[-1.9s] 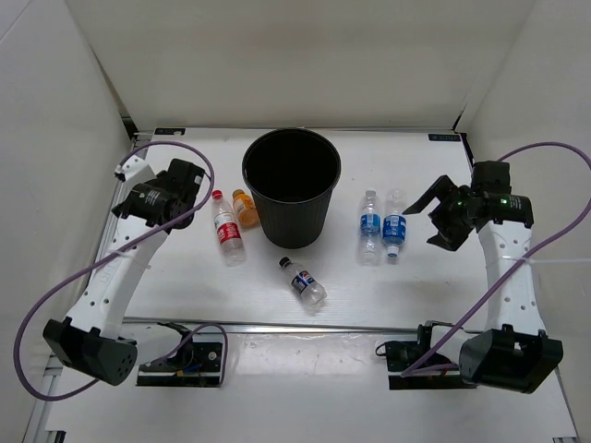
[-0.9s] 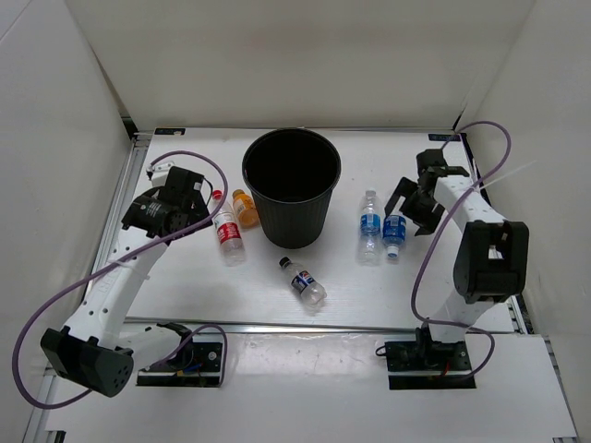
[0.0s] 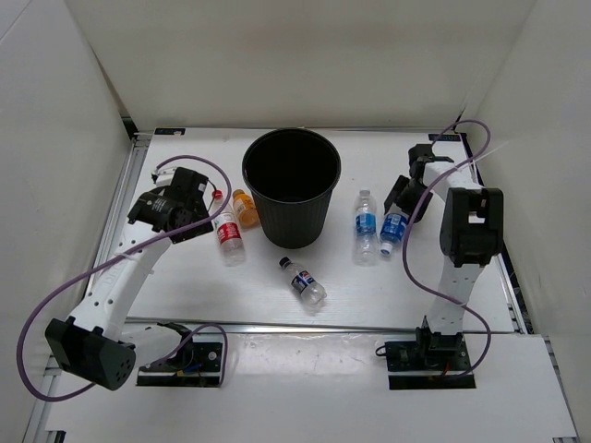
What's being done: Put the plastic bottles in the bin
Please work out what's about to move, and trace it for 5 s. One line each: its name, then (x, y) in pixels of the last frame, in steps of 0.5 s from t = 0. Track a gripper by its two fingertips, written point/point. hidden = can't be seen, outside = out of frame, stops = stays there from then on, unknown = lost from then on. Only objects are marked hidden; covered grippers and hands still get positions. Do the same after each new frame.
clear bottle with wide blue label: (395, 222) (412, 181) (344, 94) (306, 165) (291, 197) stops
clear bottle with light blue label: (366, 228) (368, 228) (368, 228) (368, 228) (368, 228) (368, 228) (370, 230) (385, 120) (329, 105) (288, 156) (278, 180)
robot's left gripper: (164, 240)/(198, 230) (166, 238)/(200, 227) (175, 235)/(208, 225) (171, 238)/(204, 226) (168, 241)/(200, 228) (177, 247)/(208, 231) (178, 254)/(208, 238) (175, 256)/(205, 239) (178, 253)/(208, 237) (180, 247)/(209, 230) (202, 235)/(228, 219)
robot's right gripper: (387, 215)/(405, 224) (405, 161)/(423, 175) (327, 74)/(345, 80) (275, 127)/(303, 126) (384, 109)/(416, 124) (355, 210)/(383, 218) (356, 232)/(380, 238) (368, 164)/(385, 170) (301, 93)/(317, 94) (285, 133)/(317, 130) (335, 127)/(371, 124)

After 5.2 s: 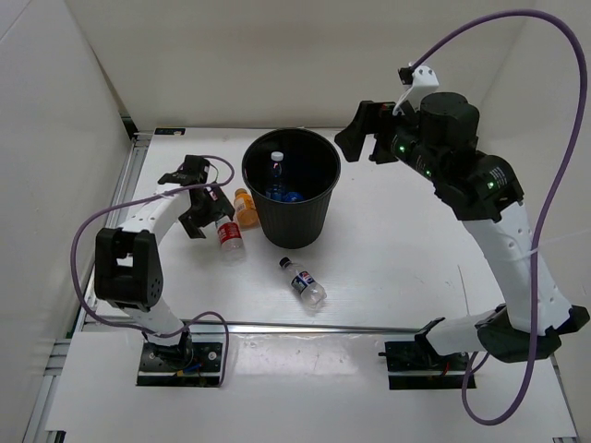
clear bottle with red label and cap: (227, 227) (222, 226) (198, 191) (222, 126) (296, 143) (271, 180) stops
small clear bottle with black cap: (304, 282) (304, 282) (304, 282) (304, 282) (304, 282) (304, 282) (304, 282) (302, 282) (297, 274) (275, 151) (302, 179)
robot's left gripper: (205, 236)/(230, 220) (212, 237)/(233, 226) (196, 205)/(210, 193) (239, 112)/(254, 102) (285, 144)/(315, 138) (216, 140)/(251, 129) (165, 190)/(200, 175) (153, 208)/(189, 193) (145, 219)/(182, 204) (151, 228)/(184, 211) (159, 225)/(190, 207)
robot's right gripper: (337, 136)/(374, 133) (349, 143)/(387, 138) (353, 151)/(390, 149) (352, 168)/(387, 170) (371, 182)/(406, 186) (339, 260)/(368, 246) (305, 290)/(327, 266) (291, 304)/(312, 282) (294, 304)/(308, 289) (269, 147)/(294, 135) (285, 153)/(319, 145)

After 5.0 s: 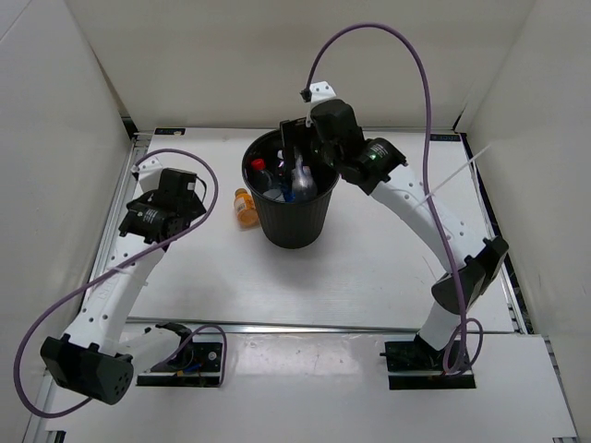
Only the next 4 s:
clear bottle with red label and cap: (268, 184) (268, 189) (268, 194) stops
small clear bottle with black cap: (302, 179) (305, 178) (307, 177) (307, 177) (307, 177) (307, 177) (307, 177) (309, 180) (315, 185)
small orange bottle: (245, 209) (245, 209) (245, 209) (245, 209) (248, 214) (232, 213) (217, 147) (279, 145) (297, 172)
robot's left gripper: (158, 225)/(189, 208) (199, 207)/(224, 191) (221, 199)/(241, 184) (234, 205)/(253, 191) (246, 210)/(256, 201) (234, 210)/(246, 201) (199, 128)/(213, 118) (271, 123)/(289, 119) (223, 167)/(253, 160)
robot's right gripper: (284, 153)/(318, 144) (318, 139)/(355, 133) (346, 151)/(384, 145) (355, 154)/(393, 150) (363, 159)/(402, 155) (363, 159)/(401, 156) (364, 170)/(401, 171) (375, 180)/(410, 186) (387, 192)/(422, 200)

